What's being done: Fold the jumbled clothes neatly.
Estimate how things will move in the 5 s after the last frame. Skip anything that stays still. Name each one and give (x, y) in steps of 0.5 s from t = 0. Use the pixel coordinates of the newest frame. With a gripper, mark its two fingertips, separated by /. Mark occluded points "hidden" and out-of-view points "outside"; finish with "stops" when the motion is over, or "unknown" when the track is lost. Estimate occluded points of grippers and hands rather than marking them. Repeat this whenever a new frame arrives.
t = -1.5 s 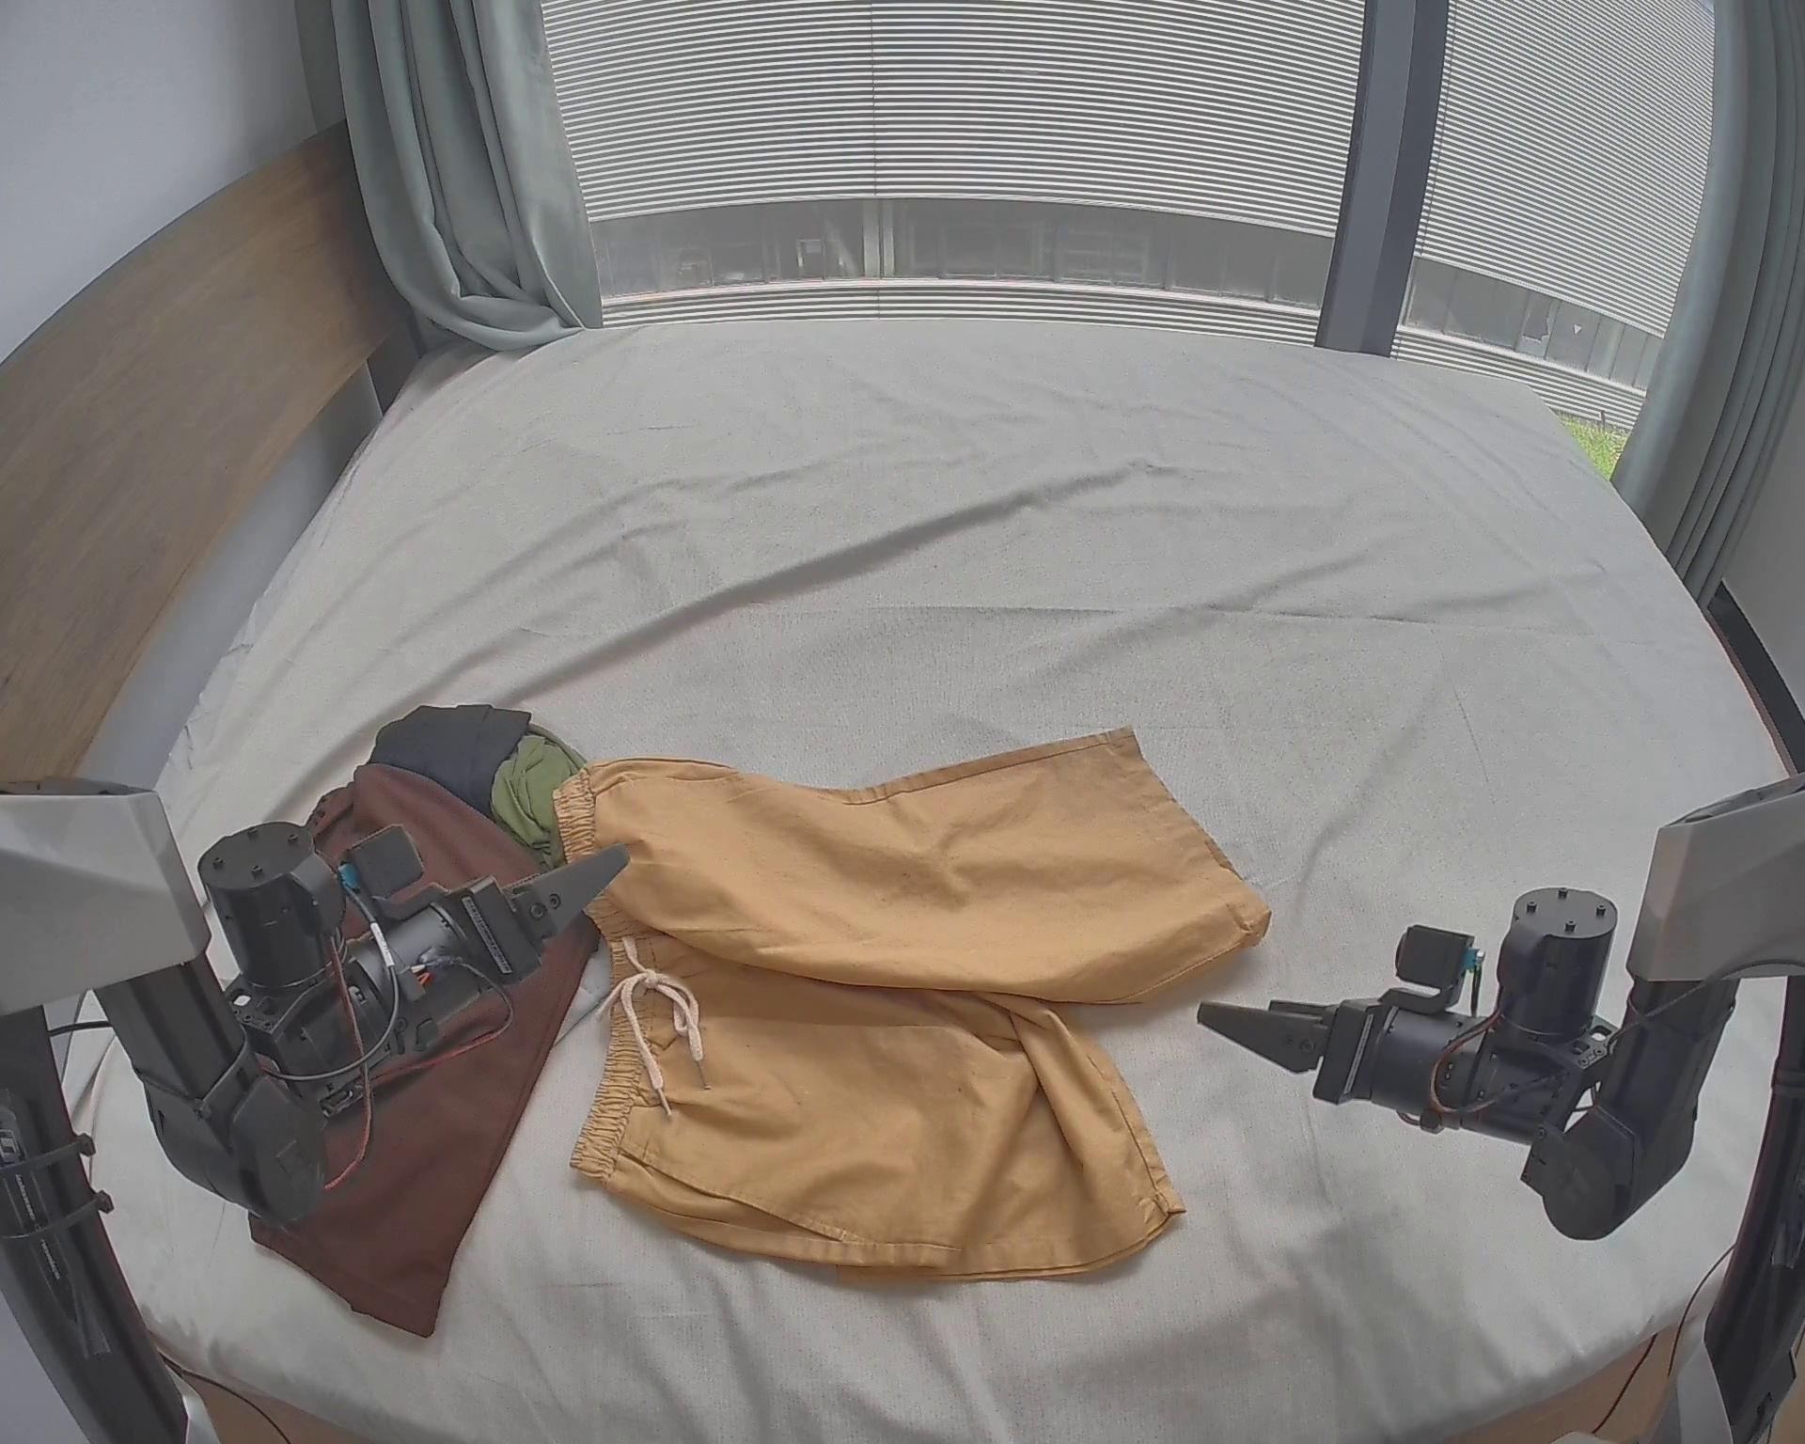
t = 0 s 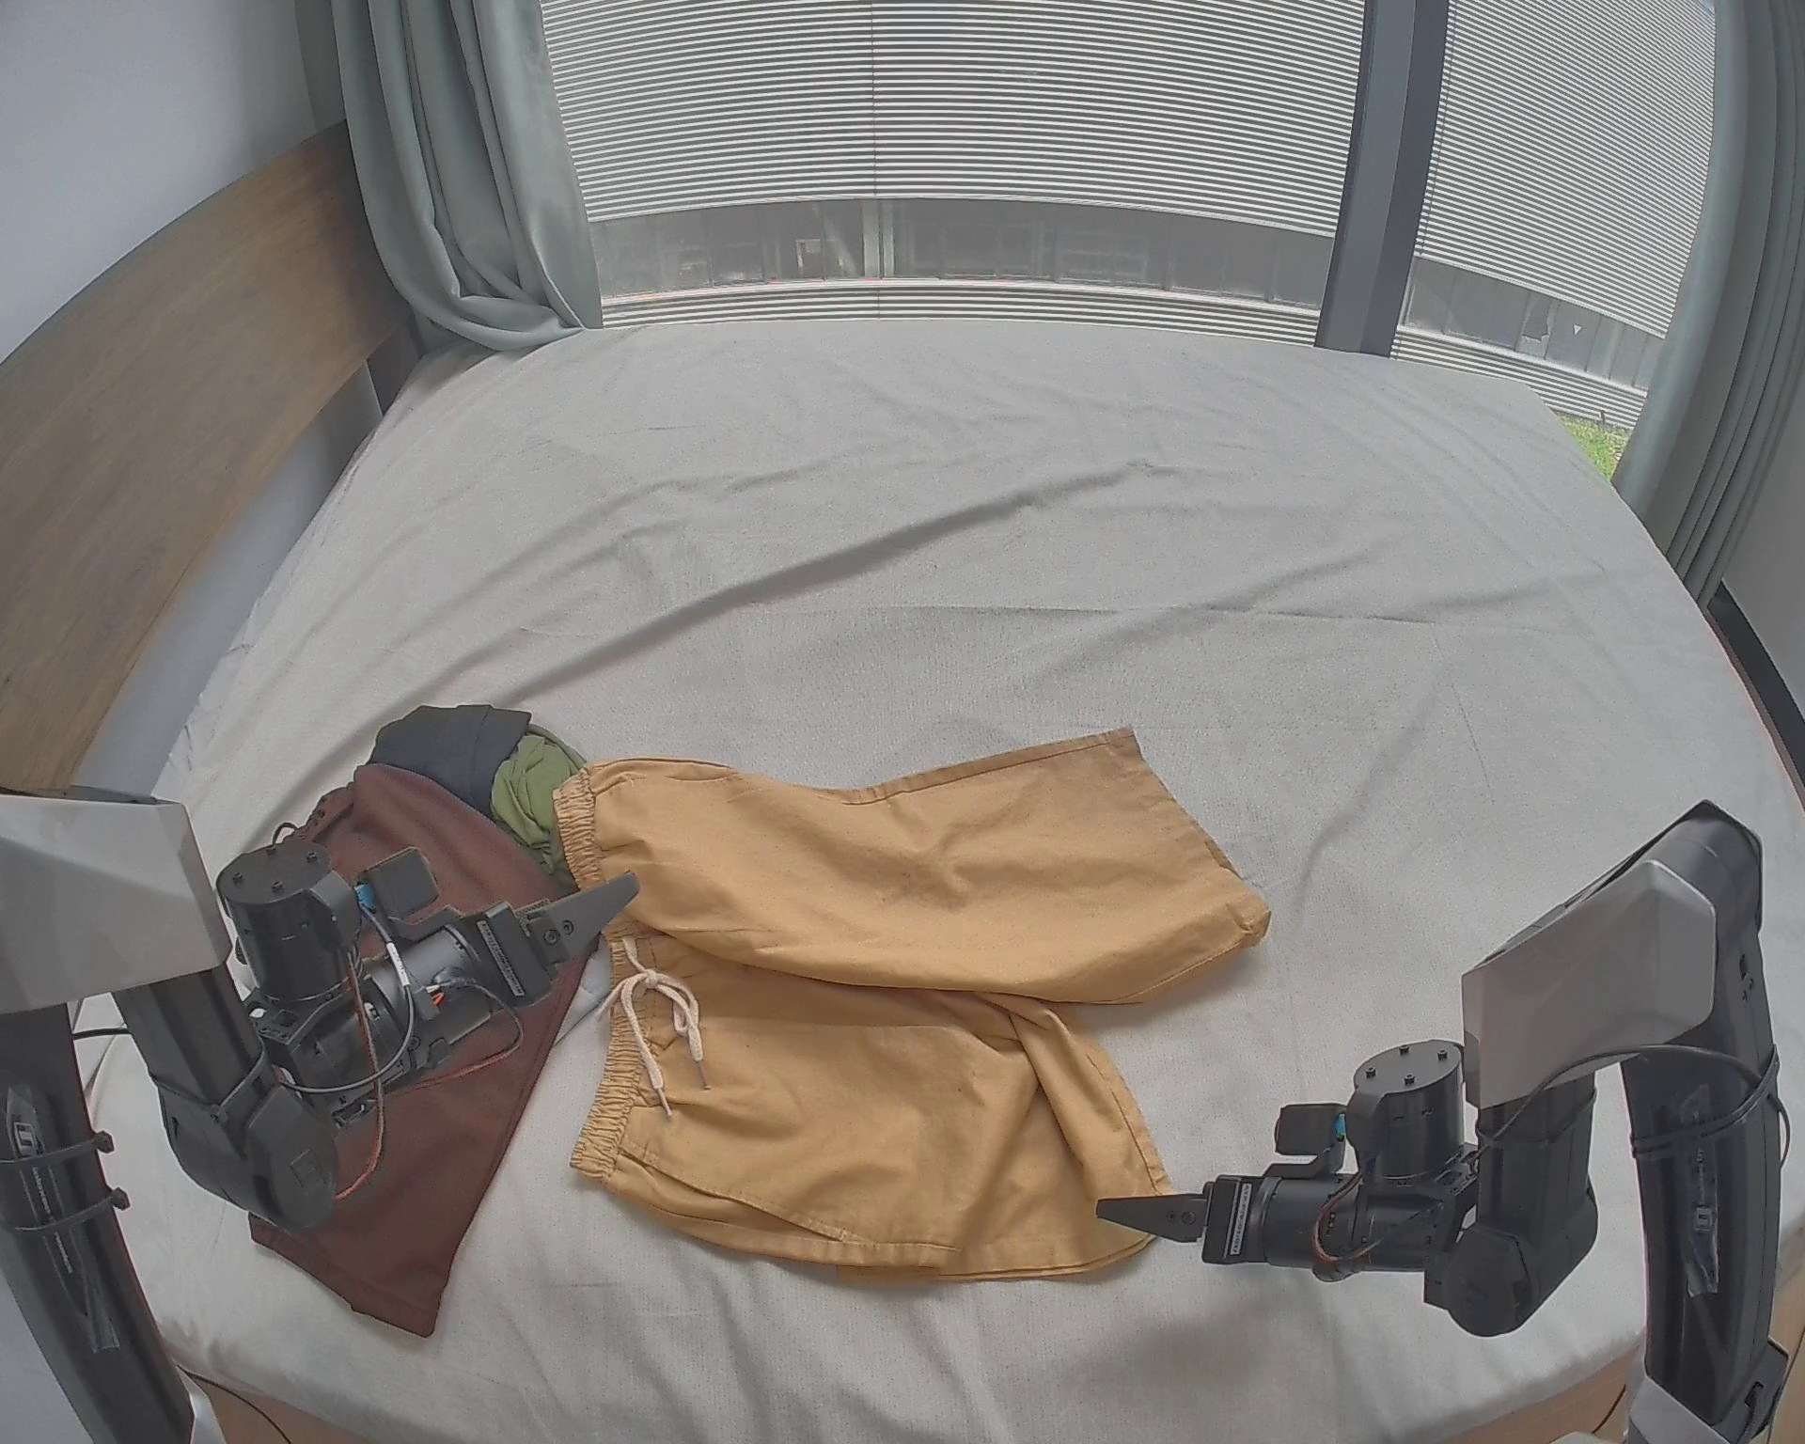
robot's left gripper: (548, 903)/(630, 881) (549, 901)/(630, 879) (548, 900)/(630, 878) (548, 899)/(630, 877) (548, 901)/(630, 879) (548, 901)/(630, 879) (549, 901)/(630, 879) (548, 905)/(630, 883) (547, 928)/(628, 909) (522, 974)/(605, 976) (528, 1012)/(611, 1012)
robot's right gripper: (1104, 1200)/(1187, 1202) (1121, 1204)/(1160, 1205) (1156, 1183)/(1160, 1183) (1223, 1091)/(1228, 1091) (1259, 1032)/(1263, 1032) (1277, 962)/(1282, 963) (1272, 938)/(1276, 939) (1253, 937)/(1291, 944) (1217, 1028)/(1302, 1027) (1204, 1108)/(1292, 1084) (1198, 1114)/(1286, 1088)

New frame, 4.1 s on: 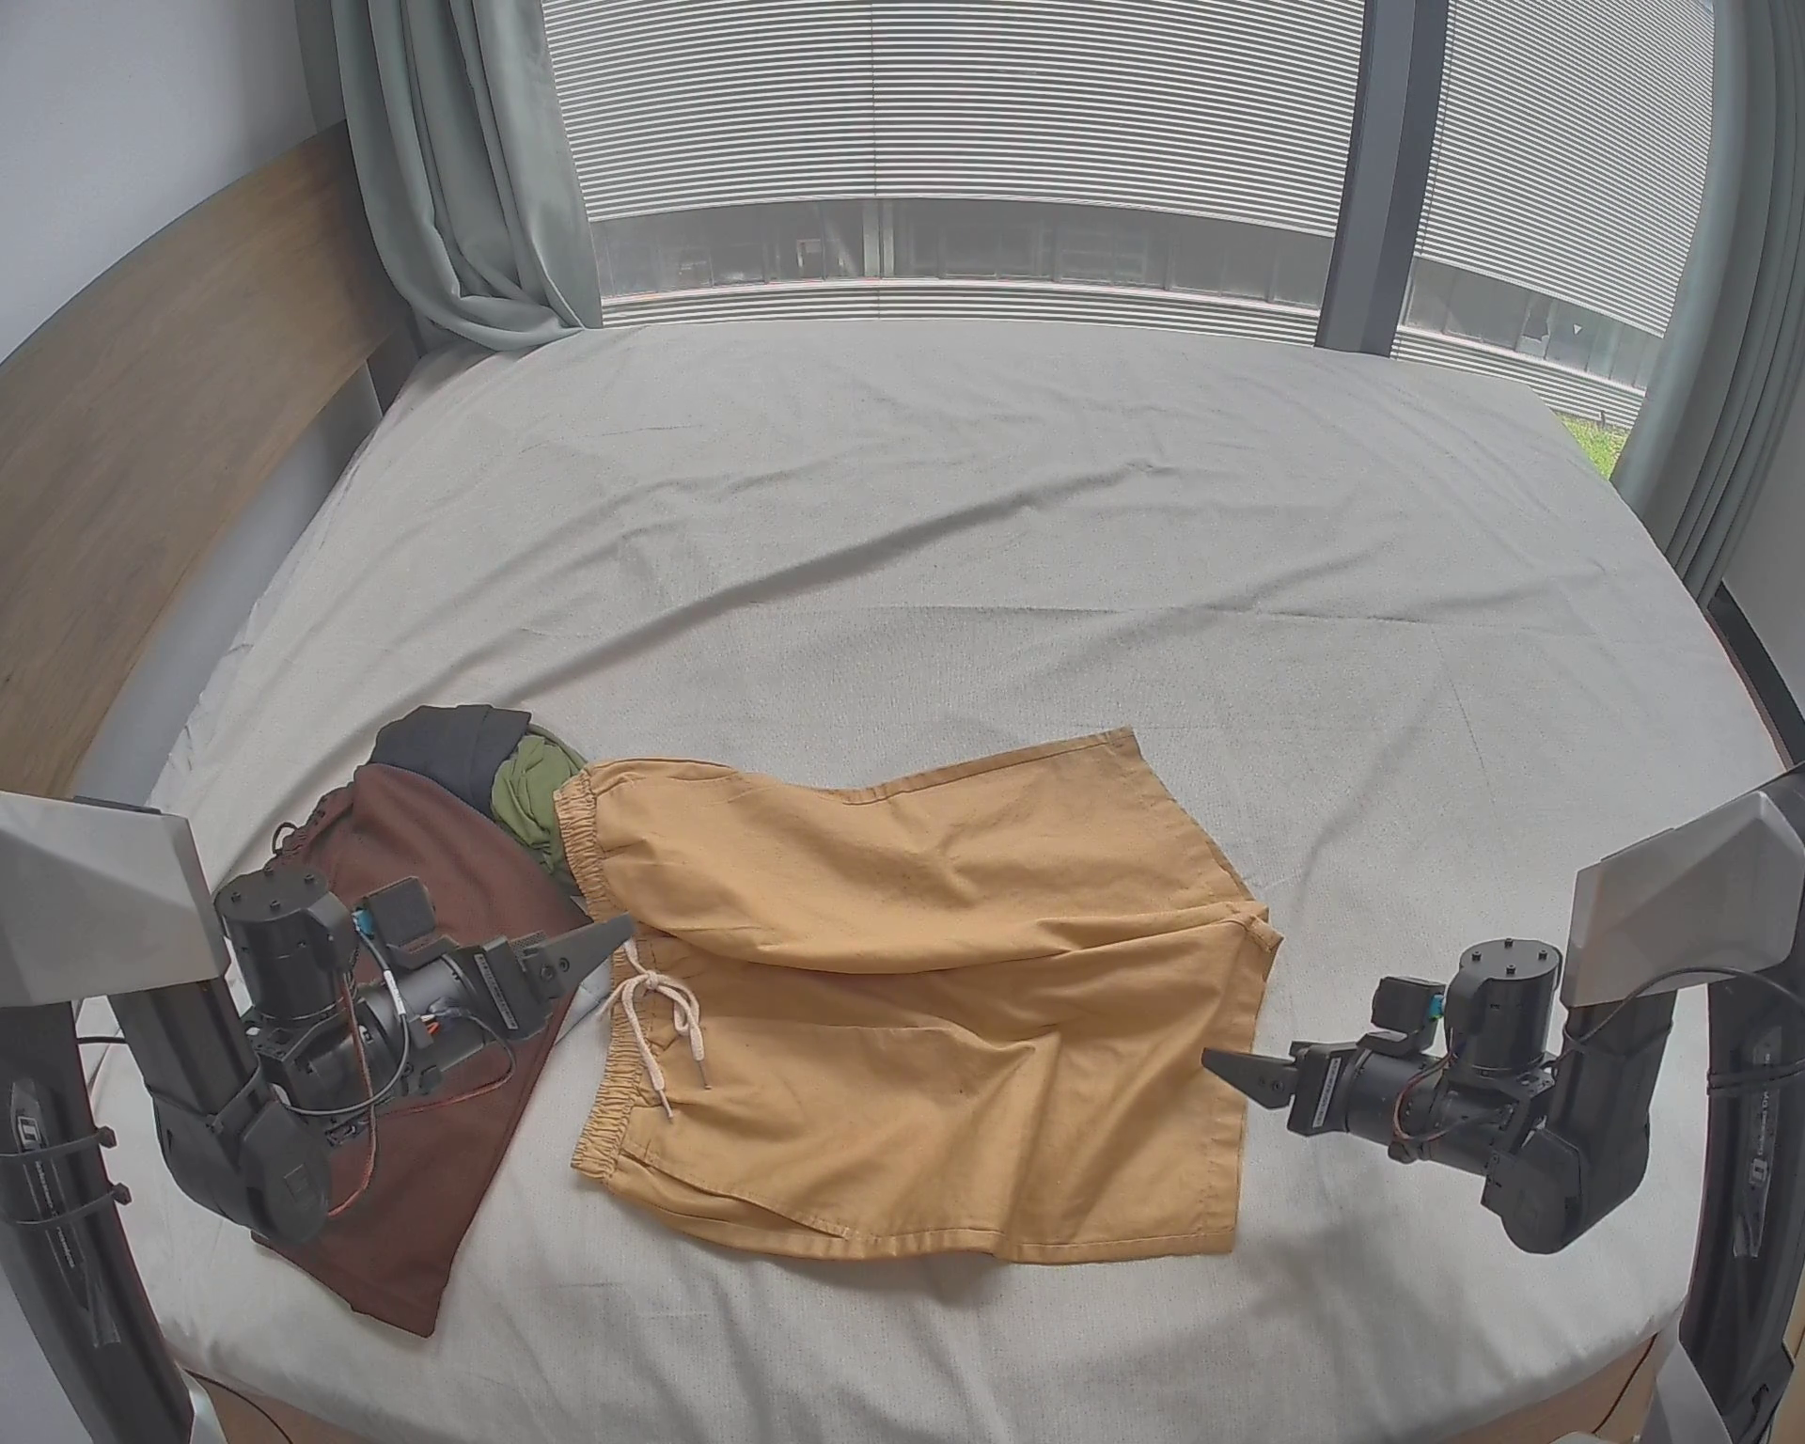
robot's left gripper: (539, 937)/(622, 925) (522, 982)/(605, 983) (530, 1021)/(613, 1021) (546, 1087)/(630, 1087) (562, 1152)/(645, 1149) (583, 1157)/(664, 1156) (617, 1158)/(624, 1158) stops
robot's right gripper: (1208, 1054)/(1295, 1046) (1202, 1113)/(1289, 1088) (1198, 1112)/(1286, 1086) (1195, 1102)/(1283, 1077) (1195, 1094)/(1283, 1071) (1196, 1093)/(1283, 1070) (1197, 1102)/(1285, 1078) (1194, 1172)/(1283, 1147) (1168, 1224)/(1257, 1201) (1141, 1242)/(1230, 1220) (1180, 1226)/(1202, 1221)

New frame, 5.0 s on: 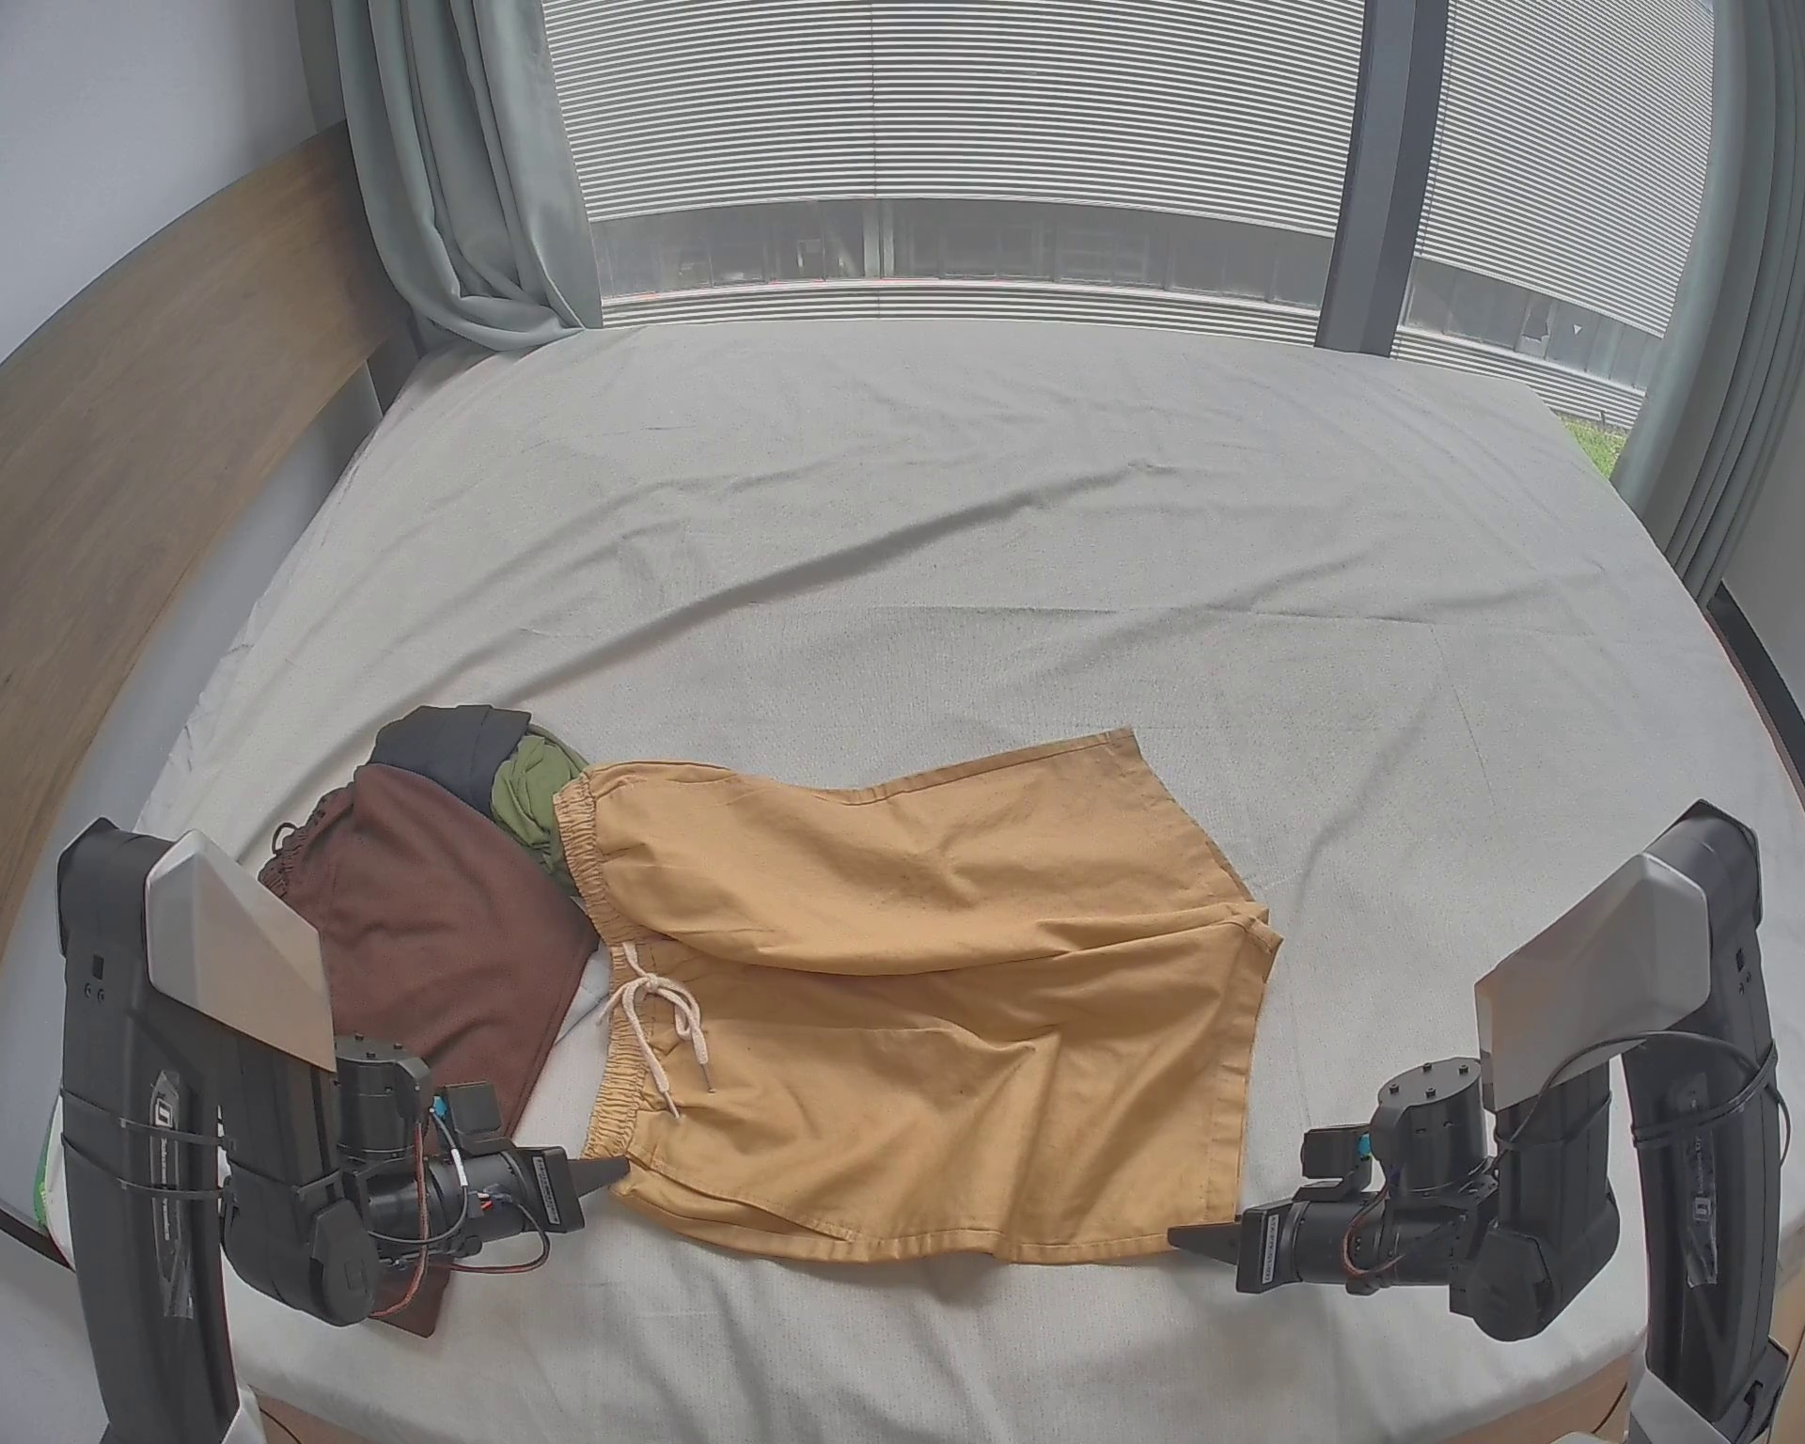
tan drawstring shorts: (925, 1001) (927, 1006) (929, 1018) (933, 1040) (934, 1046) (931, 1036) (927, 1020) (924, 993) (921, 980) (917, 960) (920, 940)
robot's left gripper: (618, 1163)/(625, 1163) (619, 1165)/(626, 1165) (607, 1202)/(614, 1202) (584, 1219)/(591, 1221) (579, 1231)/(586, 1233) (576, 1210)/(583, 1212) (566, 1108)/(572, 1110) (550, 1031)/(556, 1032) (544, 1016)/(550, 1017) (542, 999)/(548, 1000) (524, 954)/(529, 954)
robot's right gripper: (1180, 1226)/(1202, 1221) (1191, 1224)/(1196, 1223) (1219, 1250)/(1224, 1249) (1239, 1275)/(1245, 1273) (1242, 1276)/(1247, 1274) (1242, 1239)/(1247, 1237) (1254, 1155)/(1259, 1152) (1271, 1115)/(1276, 1112) (1279, 1074)/(1283, 1071) (1280, 968)/(1285, 966) (1296, 867)/(1300, 866)

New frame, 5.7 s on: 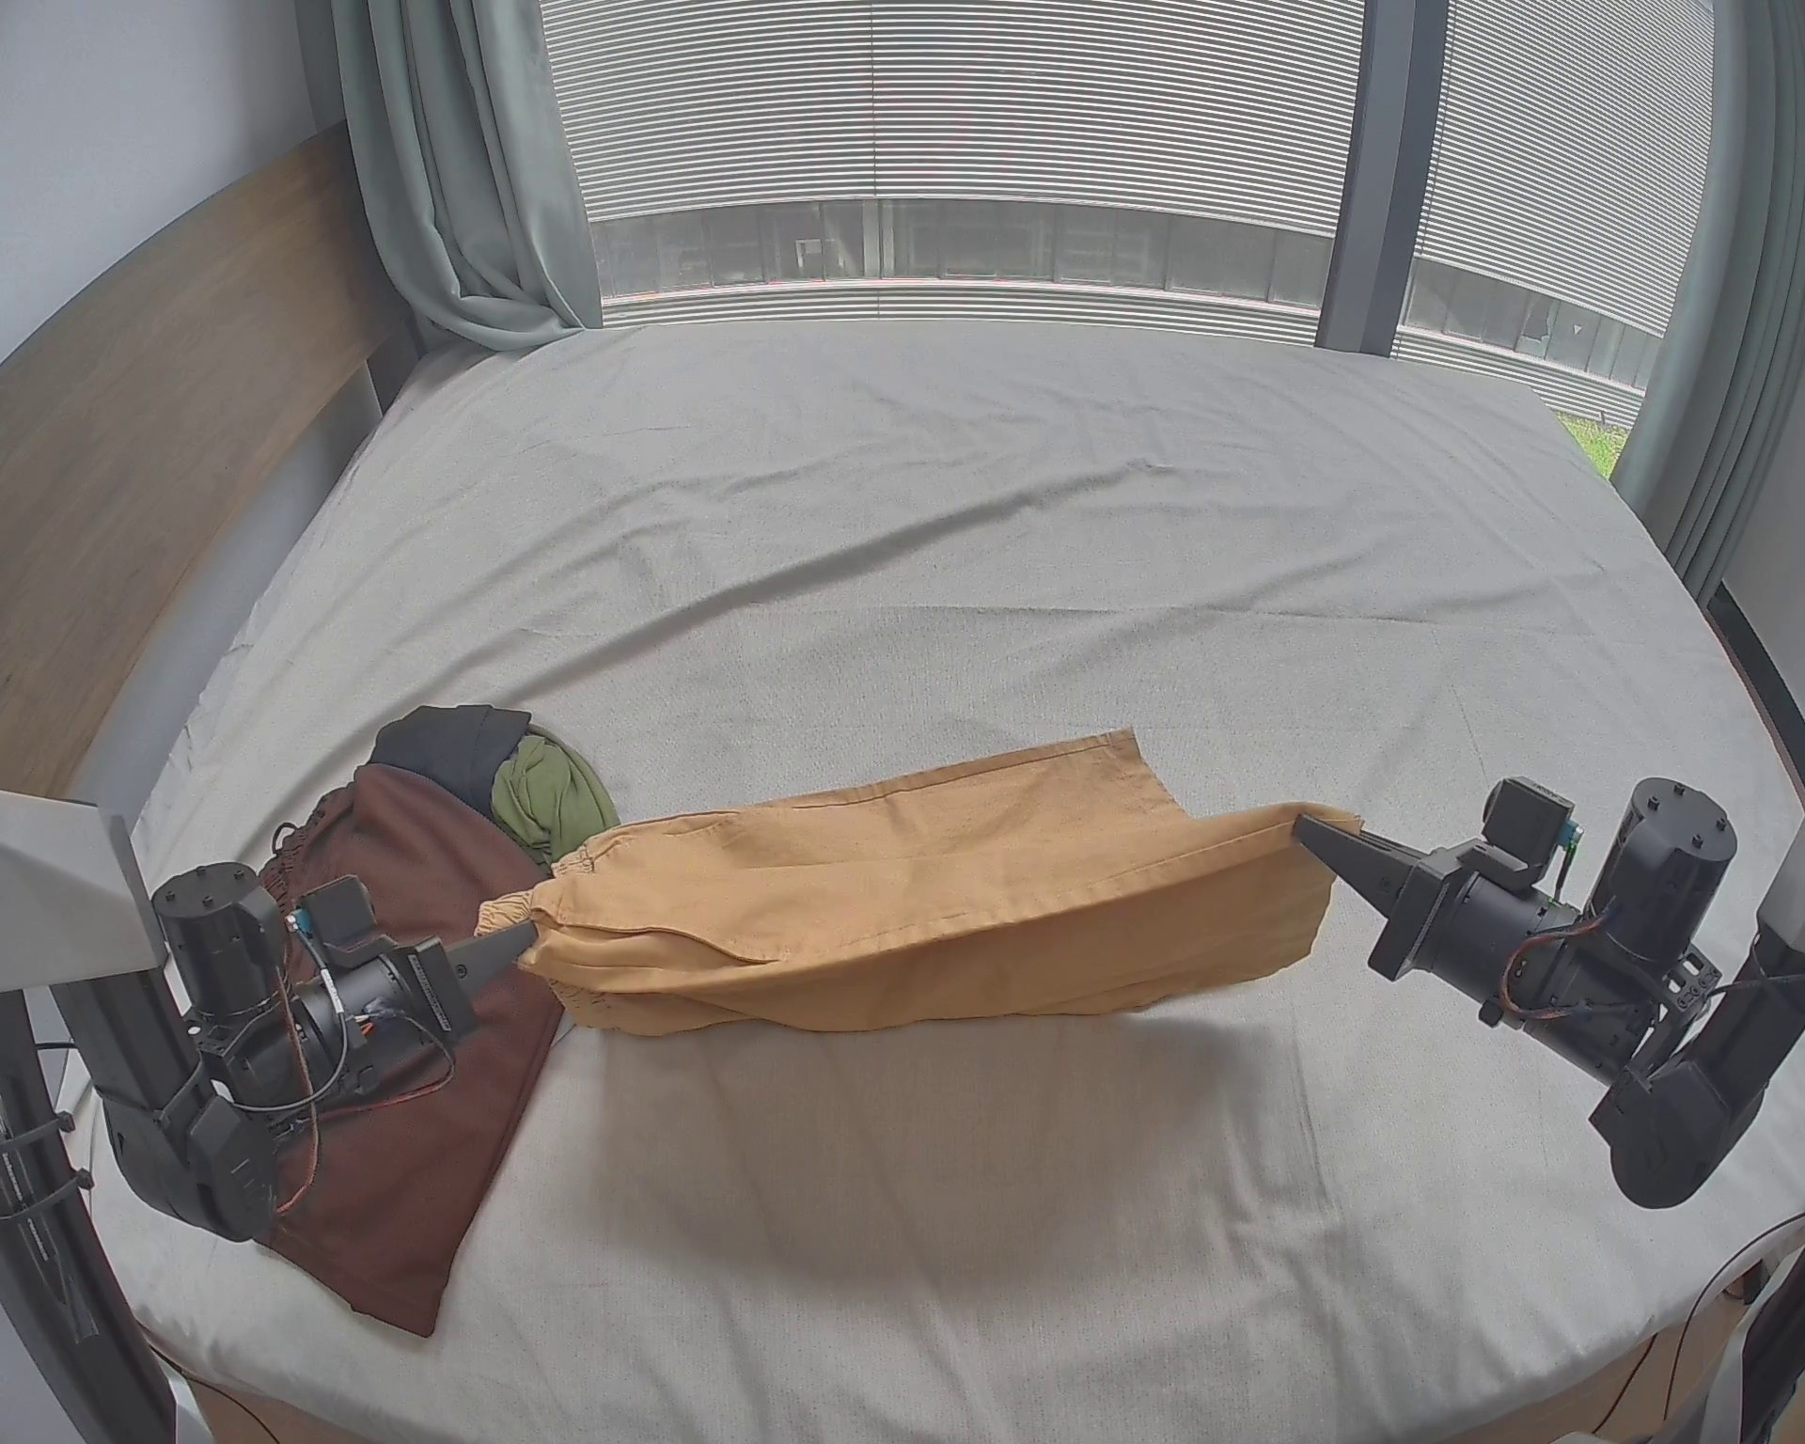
robot's left gripper: (520, 926)/(526, 925) (521, 918)/(527, 917) (534, 878)/(540, 875) (544, 868)/(550, 865) (547, 857)/(553, 854) (557, 861)/(563, 858) (558, 863)/(564, 859) (558, 872)/(566, 867) (499, 854)/(569, 804) (503, 830)/(573, 776) (533, 844)/(615, 806)
robot's right gripper: (1309, 815)/(1314, 815) (1306, 784)/(1310, 784) (1278, 726)/(1282, 726) (1251, 696)/(1255, 697) (1225, 688)/(1229, 689) (1207, 696)/(1211, 698) (1195, 710)/(1199, 711) (1189, 713)/(1200, 716) (1157, 726)/(1229, 741) (1177, 796)/(1251, 810) (1179, 867)/(1254, 878)

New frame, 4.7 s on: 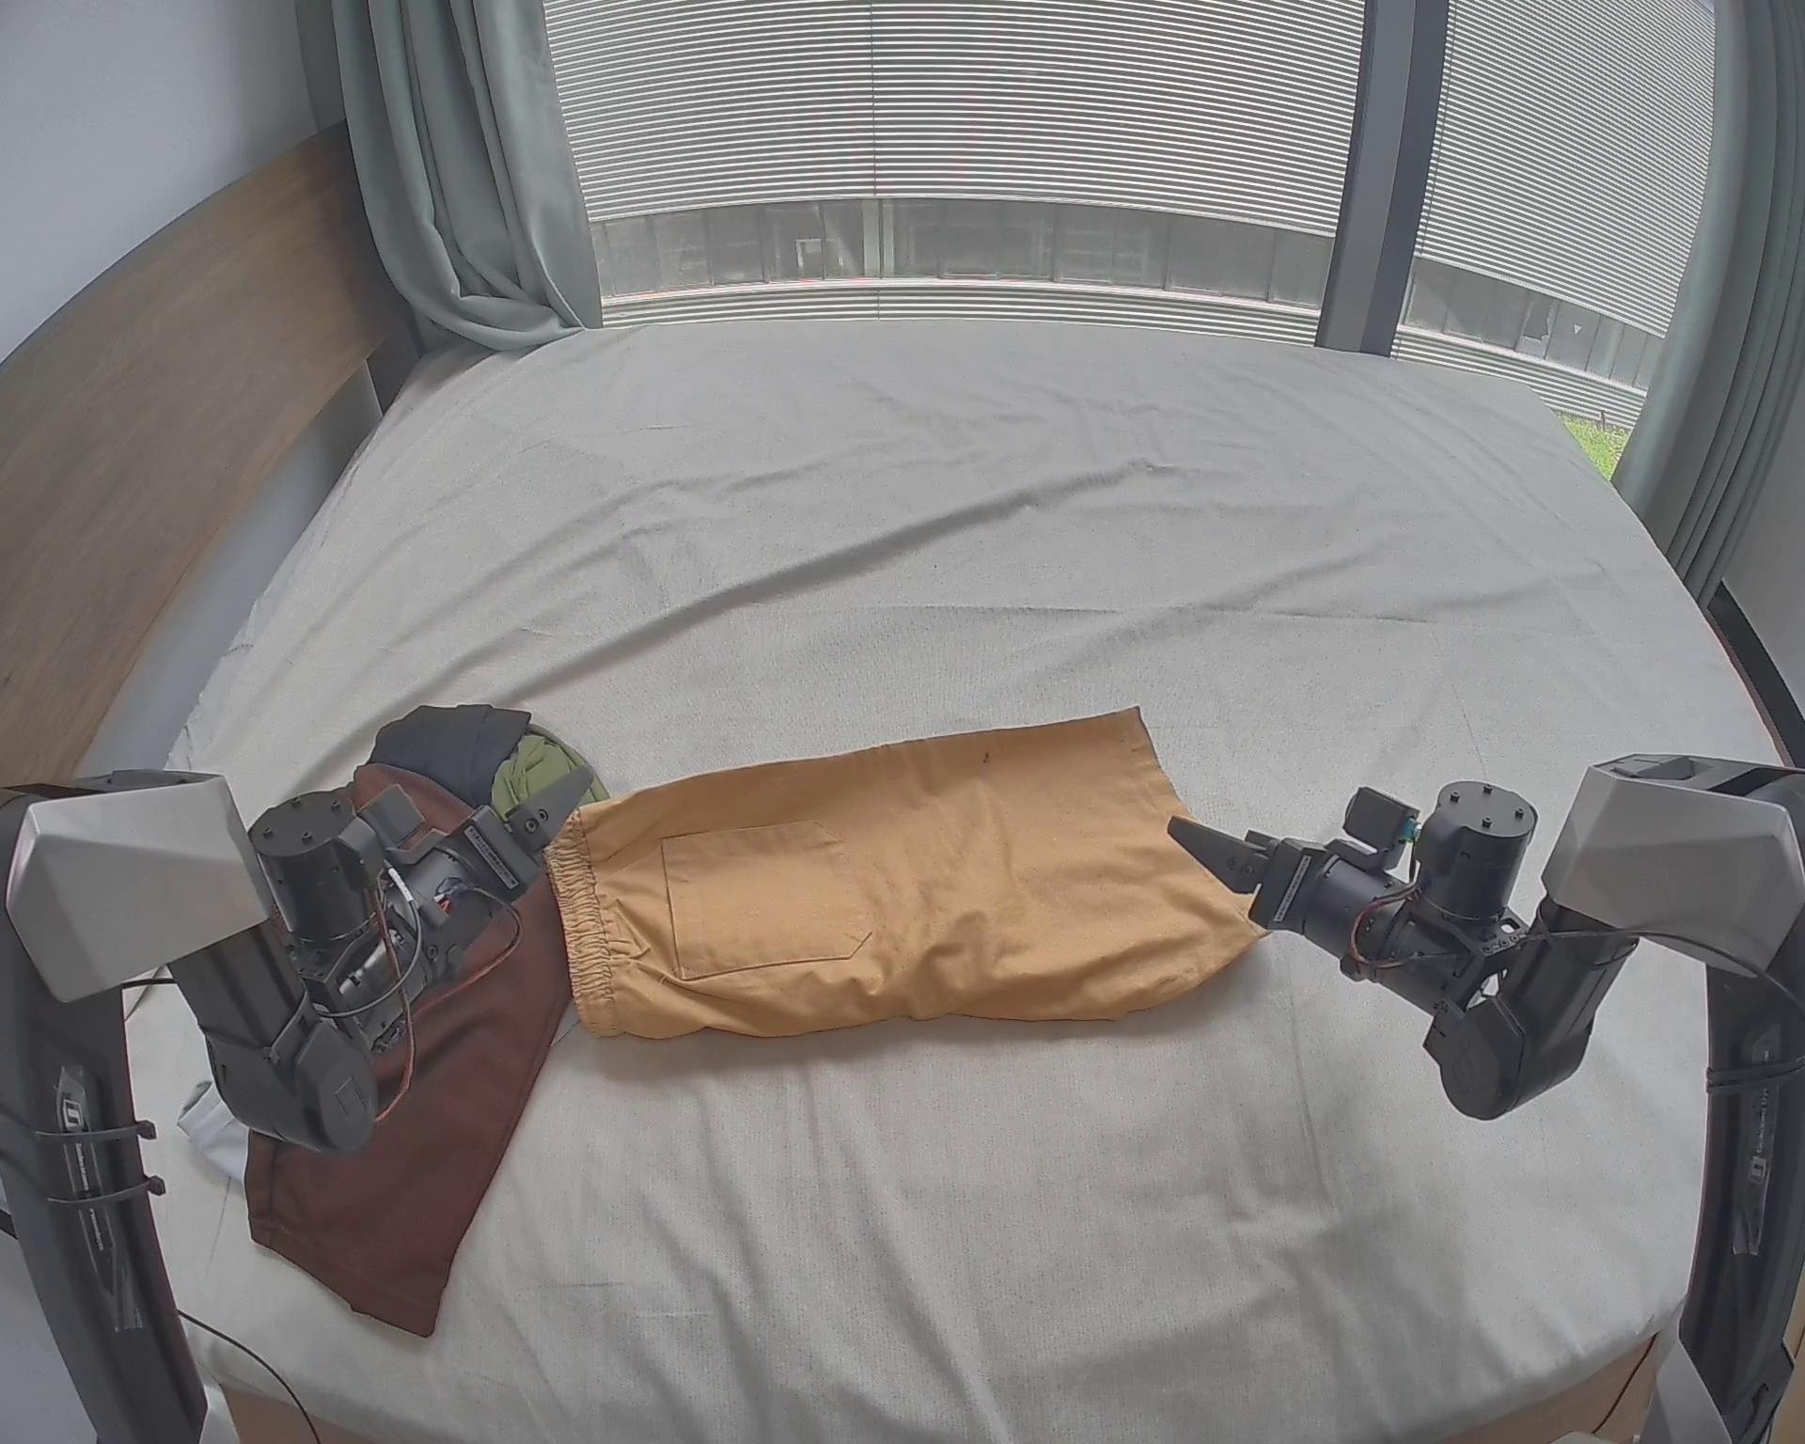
tan drawstring shorts: (905, 888) (905, 888) (905, 888) (905, 888) (905, 888) (905, 888) (905, 888) (910, 893) (922, 903) (934, 914) (976, 969)
robot's left gripper: (515, 827)/(587, 775) (534, 852)/(621, 824) (523, 856)/(626, 861) (521, 870)/(625, 880) (522, 872)/(626, 882) (521, 875)/(625, 884) (519, 877)/(623, 886) (520, 882)/(624, 891) (522, 887)/(625, 896) (524, 891)/(627, 901) (531, 907)/(632, 919)
robot's right gripper: (1177, 823)/(1252, 837) (1181, 888)/(1256, 900) (1159, 933)/(1237, 941) (1137, 981)/(1217, 987) (1111, 994)/(1194, 999) (1074, 986)/(1158, 991) (1034, 950)/(1114, 967) (1052, 948)/(1102, 961) (1085, 963)/(1090, 964) (1112, 998)/(1116, 999) (1152, 1068)/(1158, 1068)

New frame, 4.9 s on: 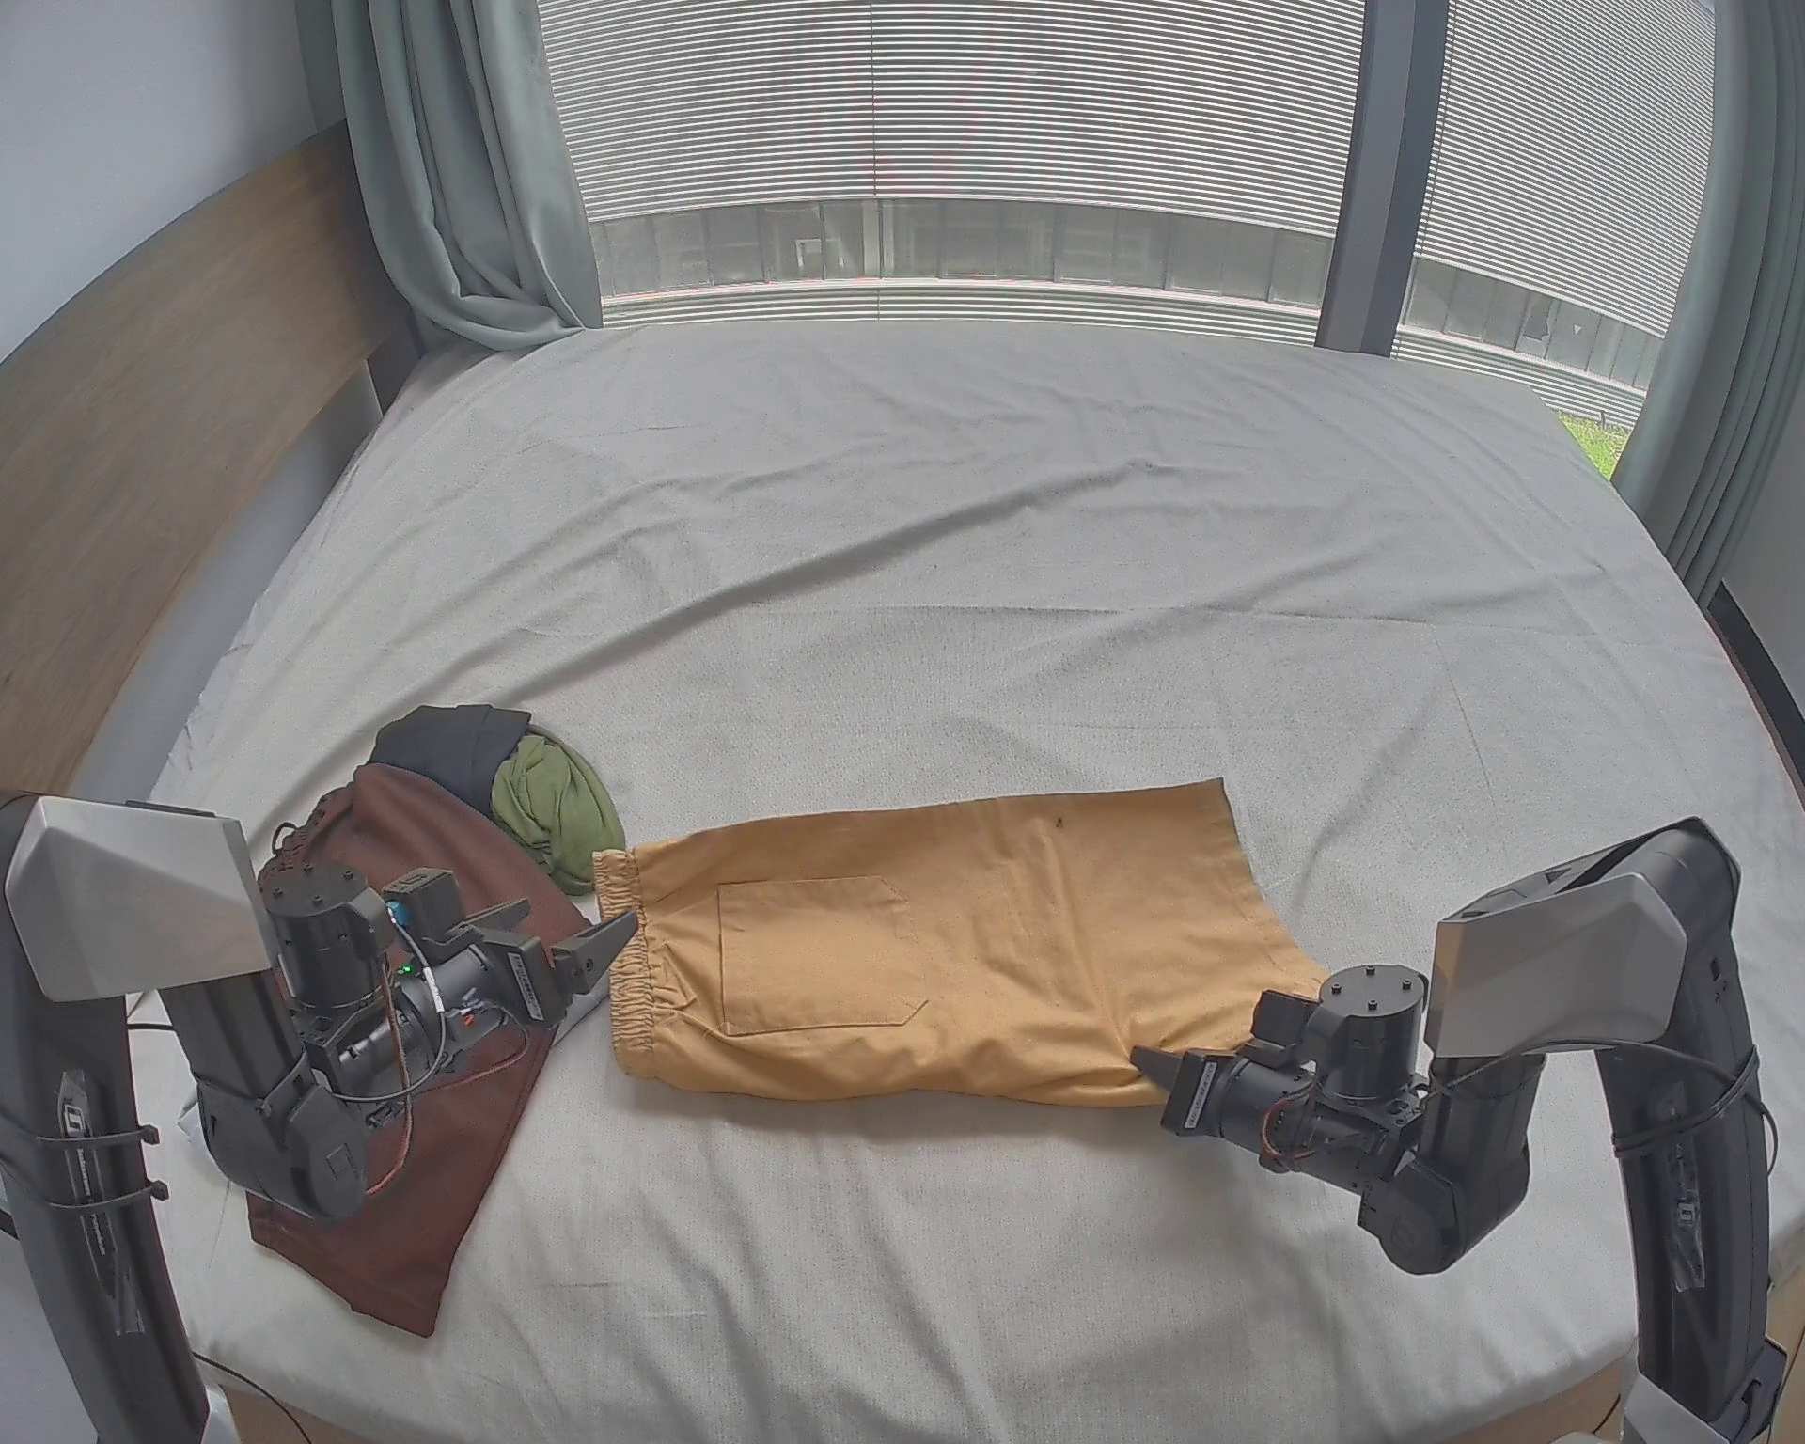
tan drawstring shorts: (967, 953) (1012, 1029) (1018, 1046) stops
robot's left gripper: (529, 904)/(630, 916) (537, 915)/(637, 929) (563, 933)/(658, 952) (572, 940)/(663, 961) (581, 957)/(670, 978) (591, 973)/(679, 992) (606, 985)/(689, 991) (631, 1017)/(713, 1019) (656, 1056)/(734, 1047) (691, 1056)/(759, 1024) (705, 1033)/(776, 992)
robot's right gripper: (1143, 1053)/(1148, 1053) (1195, 1145)/(1200, 1145) (1181, 1161)/(1230, 1155) (1140, 1250)/(1242, 1225) (1097, 1318)/(1193, 1267) (1114, 1208)/(1192, 1151) (1170, 1087)/(1241, 1050) stops

